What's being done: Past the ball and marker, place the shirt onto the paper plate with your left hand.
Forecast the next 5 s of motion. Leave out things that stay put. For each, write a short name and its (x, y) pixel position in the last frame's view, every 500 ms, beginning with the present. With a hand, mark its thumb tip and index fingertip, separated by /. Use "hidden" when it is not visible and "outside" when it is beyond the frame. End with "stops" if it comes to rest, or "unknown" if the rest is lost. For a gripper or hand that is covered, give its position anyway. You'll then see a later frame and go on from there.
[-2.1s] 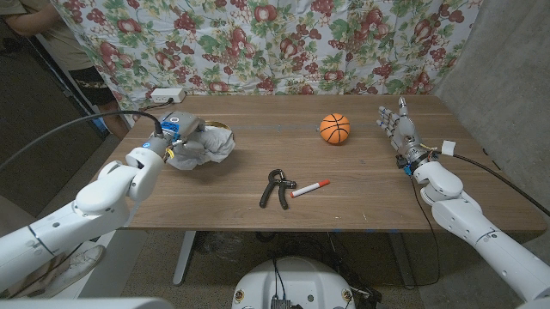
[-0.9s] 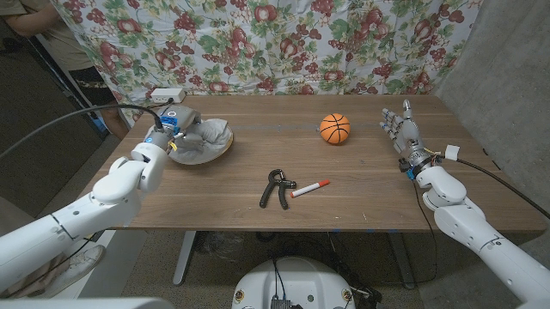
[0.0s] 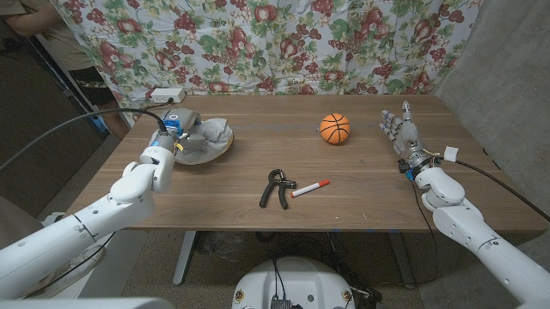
left robot hand: (205, 141)/(204, 131) (202, 139)/(202, 130) (200, 136)/(198, 128) (197, 134)/(196, 126) (197, 132)/(195, 124) (197, 130)/(194, 122) (197, 129)/(195, 120) (198, 128)/(196, 120) (200, 129)/(199, 121) (203, 132)/(202, 123) (206, 135)/(206, 125)

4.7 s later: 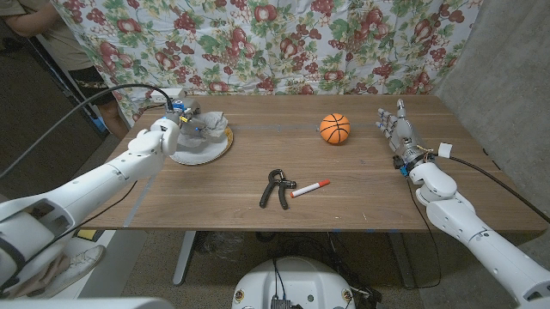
left robot hand: (205, 133)/(204, 124) (207, 137)/(207, 127) (209, 140)/(210, 130) (212, 144)/(212, 133) (212, 145)/(213, 134) (213, 146)/(214, 135) (215, 145)/(215, 134) (216, 140)/(215, 131) (217, 133)/(214, 128) (216, 130)/(212, 125) (214, 128)/(211, 124)

